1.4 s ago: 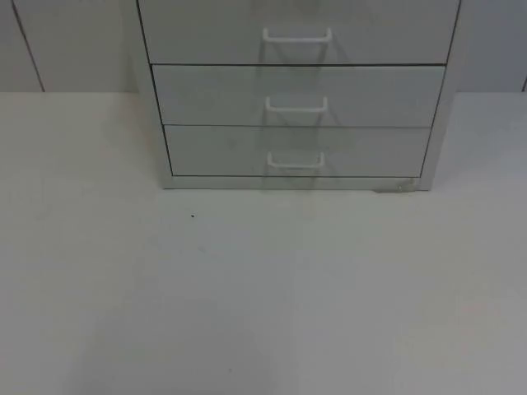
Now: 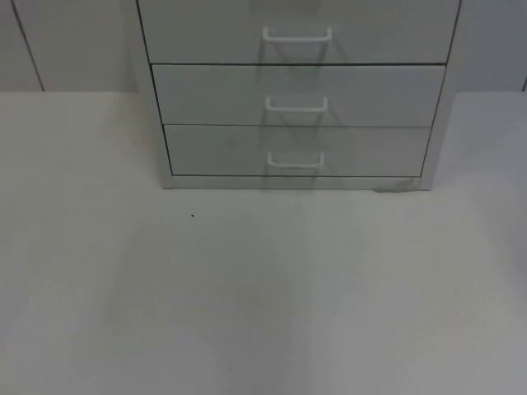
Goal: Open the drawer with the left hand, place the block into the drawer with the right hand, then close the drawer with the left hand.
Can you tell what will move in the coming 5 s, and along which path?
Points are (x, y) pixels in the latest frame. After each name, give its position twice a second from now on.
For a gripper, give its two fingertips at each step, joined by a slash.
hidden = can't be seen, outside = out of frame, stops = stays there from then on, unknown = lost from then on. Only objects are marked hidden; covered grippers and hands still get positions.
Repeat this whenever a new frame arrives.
white drawer with handle: (296, 151) (296, 151) (296, 151) (296, 151) (296, 151) (296, 151) (296, 151) (296, 151) (297, 166) (301, 196) (299, 210)
robot's left gripper: outside outside (209, 145)/(224, 178) (280, 191)/(279, 227) (294, 170)/(293, 203) (290, 165)/(289, 196) (296, 174)/(296, 192) (295, 184)/(295, 187) (292, 229)/(292, 232) (304, 286)/(304, 289) (291, 327)/(290, 331)

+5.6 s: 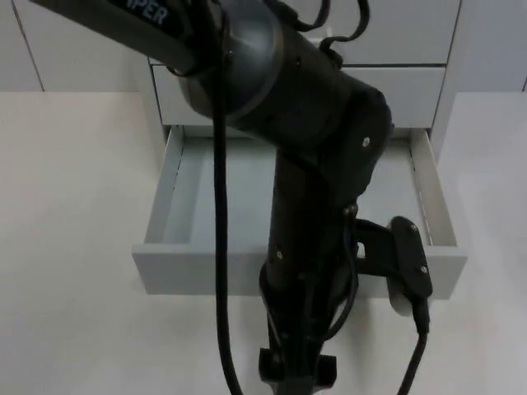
robot's left gripper: (290, 331)/outside (313, 278)/(316, 361) (304, 120)/(339, 205) outside outside outside outside outside stops

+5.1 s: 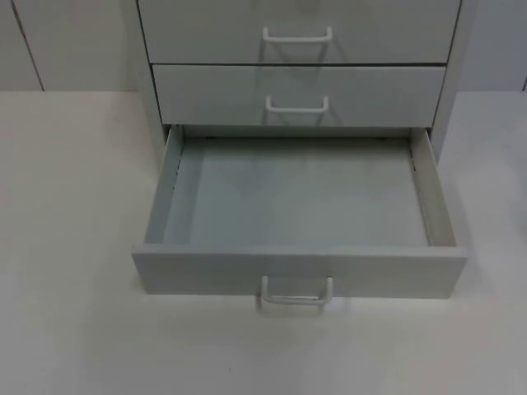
blue block: hidden hidden hidden (345, 134) (313, 183) (291, 215) stops
robot's right gripper: outside outside (492, 102)/outside (311, 133)/(356, 125) (280, 195)/(319, 187) (277, 221)/(315, 213) (268, 171)/(332, 163) (303, 120)/(377, 105) (396, 170)/(474, 146) outside outside

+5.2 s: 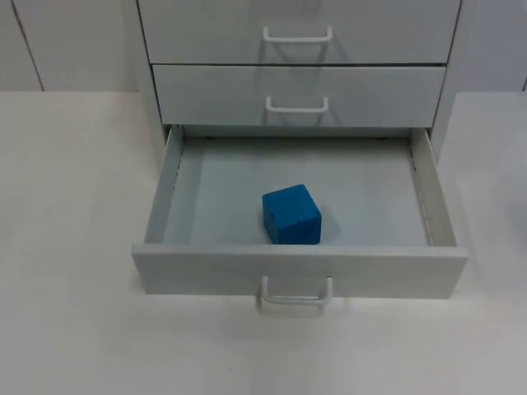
white drawer with handle: (299, 212) (299, 212) (299, 212) (299, 212) (299, 212) (299, 212) (297, 193) (296, 164) (296, 151) stops
blue block: (291, 215) (291, 215) (291, 215) (291, 215) (291, 215) (291, 214) (288, 183) hidden hidden hidden hidden
robot's left gripper: outside (10, 87)/(26, 87) (193, 220)/(193, 220) (275, 294)/(275, 294) (282, 303)/(282, 303) (294, 302)/(294, 302) (280, 249)/(281, 249) (279, 179)/(279, 179) (280, 154)/(280, 154) (270, 144)/(270, 144) (260, 143)/(260, 143)

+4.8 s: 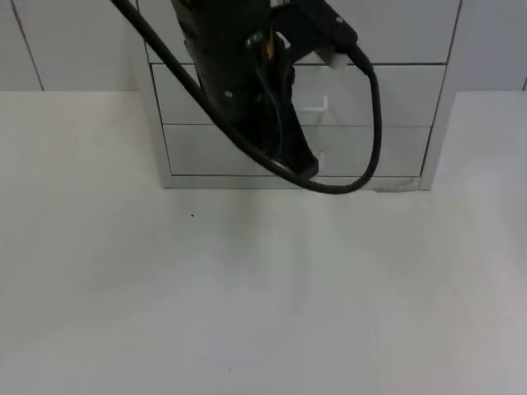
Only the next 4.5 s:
robot's left gripper: (262, 157)/(262, 157) (226, 93)/(226, 93) (24, 18)/(24, 18) outside outside outside outside outside outside outside

